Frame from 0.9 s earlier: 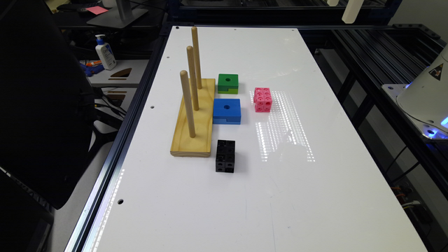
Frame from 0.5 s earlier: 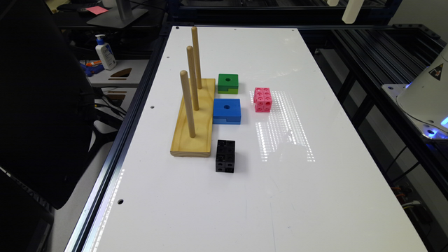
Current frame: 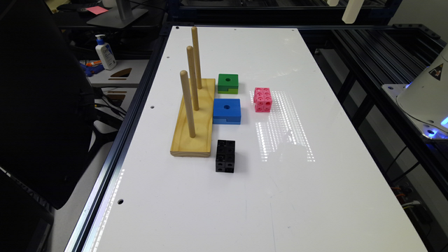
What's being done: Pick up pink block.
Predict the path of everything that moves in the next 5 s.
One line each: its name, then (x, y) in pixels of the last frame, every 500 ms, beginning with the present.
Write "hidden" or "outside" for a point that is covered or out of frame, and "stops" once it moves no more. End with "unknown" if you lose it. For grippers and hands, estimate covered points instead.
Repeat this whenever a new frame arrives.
gripper: (338, 10) (337, 10) (332, 10) (323, 15) (306, 35) (304, 36) (303, 42) (289, 48) (283, 49) (275, 68) (274, 75)

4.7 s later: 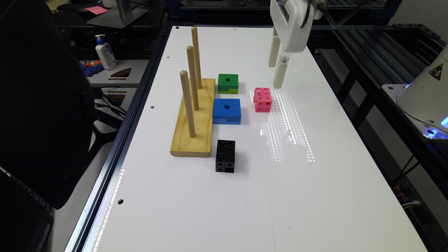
pink block: (262, 100) (262, 100) (262, 100) (262, 100) (262, 100) (262, 100) (262, 100) (262, 99) (264, 89) (268, 74) (270, 61)
gripper: (275, 71) (274, 75) (271, 75) (267, 92) (262, 94) (263, 97) (262, 100) (262, 99) (262, 91) (267, 71) (269, 61)

